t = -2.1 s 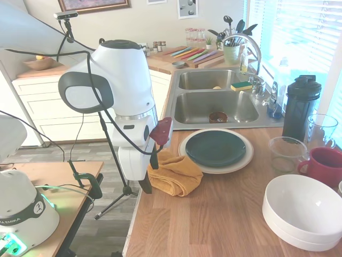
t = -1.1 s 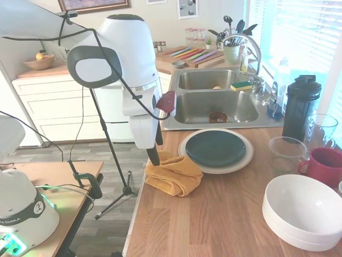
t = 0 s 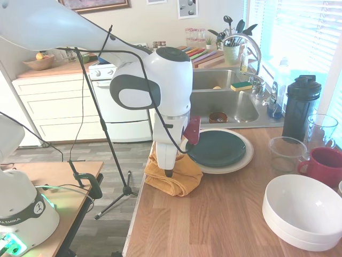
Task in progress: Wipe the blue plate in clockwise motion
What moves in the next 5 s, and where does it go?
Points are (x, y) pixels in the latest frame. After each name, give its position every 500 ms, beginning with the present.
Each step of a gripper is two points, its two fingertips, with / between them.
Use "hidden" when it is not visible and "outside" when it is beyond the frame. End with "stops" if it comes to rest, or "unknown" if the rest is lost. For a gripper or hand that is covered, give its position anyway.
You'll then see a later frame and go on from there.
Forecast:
orange towel: (174, 173) (173, 172) (173, 172) (173, 171) (174, 170) (176, 165) (181, 140) (194, 114) (205, 114) (214, 118) (213, 135)
gripper: (169, 174)/(174, 154) (170, 173)/(173, 154) (170, 171)/(173, 155) (171, 166)/(173, 159) (174, 163)/(174, 162) (173, 151)/(173, 151) (170, 123)/(170, 123) (186, 94)/(186, 94) (200, 91)/(200, 91) (208, 106)/(208, 106) (202, 129)/(202, 129)

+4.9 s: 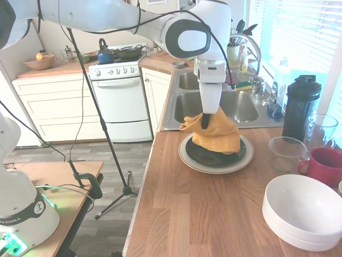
orange towel: (215, 133) (205, 145) (210, 141) (215, 136) (216, 135) (210, 139) (204, 143) (197, 142) (199, 137) (209, 136) (222, 142)
gripper: (205, 125)/(205, 125) (193, 147)/(193, 147) (184, 140)/(184, 140) (190, 131)/(190, 131) (211, 133)/(211, 133) (217, 147)/(217, 147) (198, 147)/(198, 147) (180, 140)/(180, 140) (182, 129)/(182, 129) (200, 125)/(200, 125) (222, 133)/(222, 133)

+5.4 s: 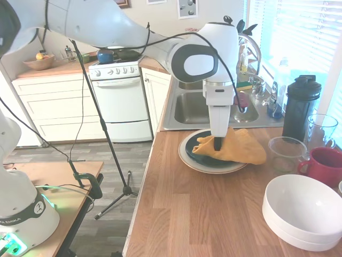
orange towel: (232, 148) (209, 152) (199, 143) (202, 143) (206, 142) (209, 141) (233, 154) (230, 183) (208, 197) (197, 202) (197, 202)
gripper: (218, 146)/(218, 146) (190, 146)/(190, 146) (180, 135)/(180, 135) (186, 126)/(186, 126) (188, 116)/(188, 116) (197, 125)/(197, 125) (226, 135)/(226, 135) (218, 167)/(218, 167) (183, 187)/(183, 187) (167, 202)/(167, 202) (168, 203)/(168, 203)

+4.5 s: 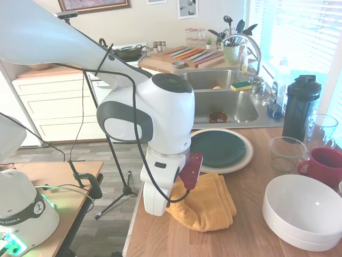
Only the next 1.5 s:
gripper: (167, 202)/(167, 202) (168, 203)/(168, 203) (165, 204)/(166, 200) (158, 197)/(163, 183)

